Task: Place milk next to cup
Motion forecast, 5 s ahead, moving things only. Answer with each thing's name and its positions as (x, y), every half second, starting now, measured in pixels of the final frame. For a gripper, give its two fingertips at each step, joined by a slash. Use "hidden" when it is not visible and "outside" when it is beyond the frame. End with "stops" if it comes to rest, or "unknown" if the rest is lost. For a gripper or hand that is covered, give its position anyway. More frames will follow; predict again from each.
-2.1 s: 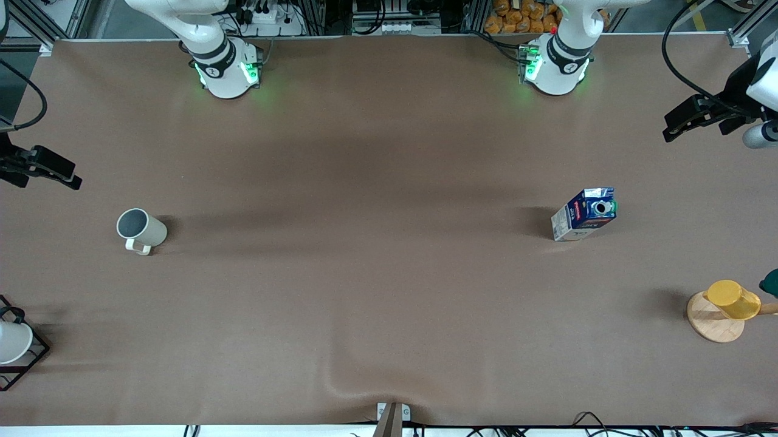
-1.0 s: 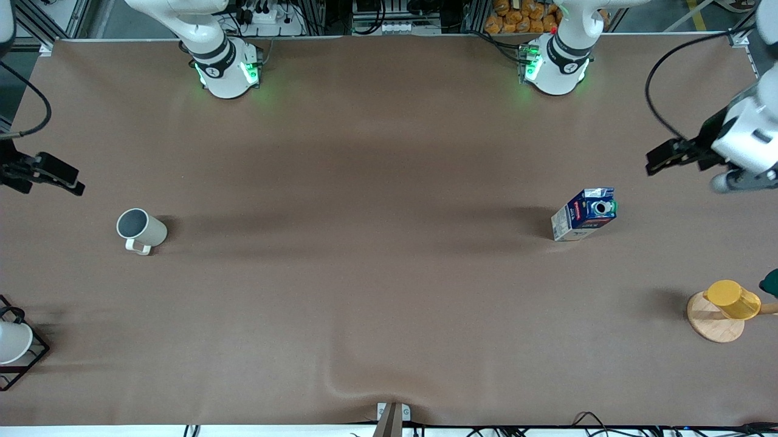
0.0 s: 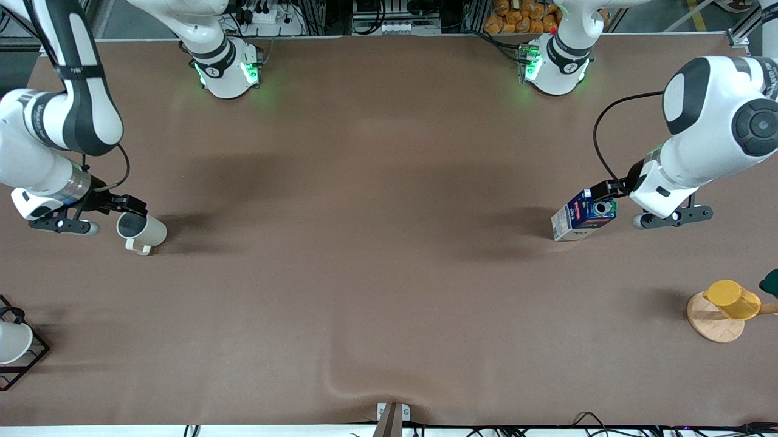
grey mug: (141, 229) (141, 229) (141, 229) (152, 233) (215, 229) (296, 223) (346, 219) stops
blue and white milk carton: (583, 215) (583, 215) (583, 215) (583, 215) (583, 215) (583, 215) (583, 215) (583, 215) (565, 212) (515, 200) (465, 185)
robot's left gripper: (596, 199)/(635, 193) (589, 201)/(626, 195) (586, 201)/(623, 195) (589, 203)/(624, 197) (586, 203)/(622, 197) (584, 203)/(620, 197) (583, 203)/(618, 197) (584, 203)/(612, 198) (585, 204)/(610, 201) (527, 182)/(550, 183) (443, 153)/(464, 151)
robot's right gripper: (109, 211)/(143, 214) (132, 217)/(163, 220) (150, 224)/(168, 226) (162, 231)/(163, 231) (231, 229)/(233, 229) (333, 212)/(334, 212) (360, 217)/(361, 216) (359, 215)/(371, 214) (326, 203)/(362, 201) (210, 213)/(249, 219) (85, 201)/(127, 205)

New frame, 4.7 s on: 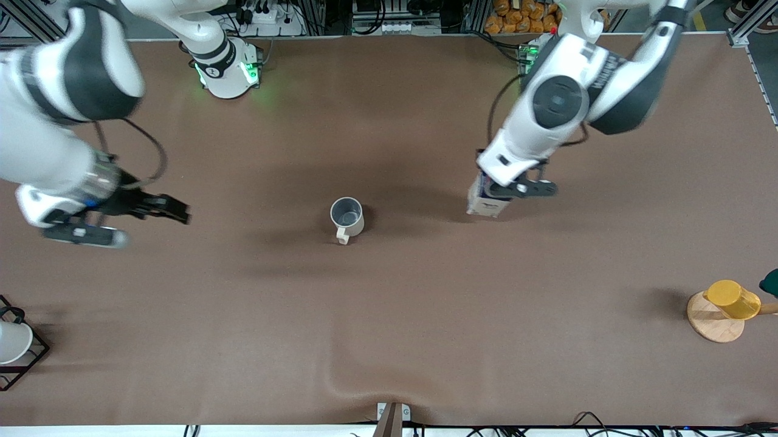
blue and white milk carton: (490, 194) (440, 176) (390, 159) (369, 164) (357, 170) stops
robot's left gripper: (488, 168)/(510, 168) (408, 143)/(429, 140) (373, 130)/(394, 129) (357, 137)/(377, 136) (345, 146)/(366, 146) (346, 148)/(366, 148) (336, 146)/(371, 146) (338, 143)/(378, 141) (450, 161)/(494, 146) (549, 165)/(598, 151) (602, 156)/(652, 143)
robot's right gripper: (145, 215)/(185, 219) (52, 180)/(99, 183) (36, 175)/(82, 180) (33, 177)/(80, 181) (22, 182)/(68, 186) (27, 188)/(73, 191) (28, 189)/(74, 192) (29, 192)/(76, 194) stops

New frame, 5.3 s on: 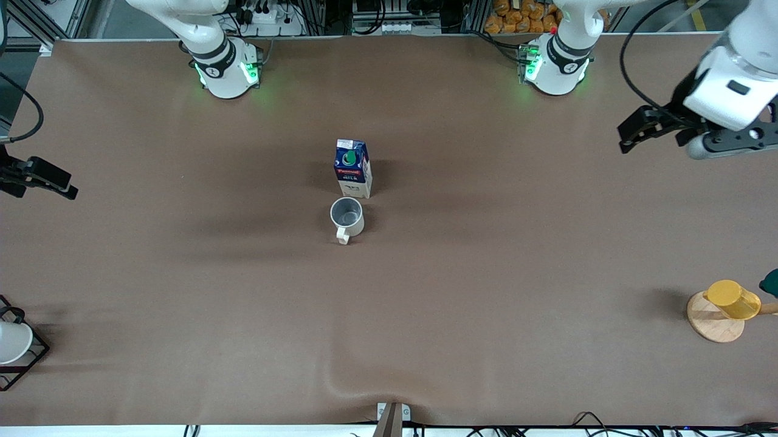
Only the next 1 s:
robot's left gripper: (624, 149)/(675, 142) (652, 140)/(704, 139) (645, 132)/(696, 133)

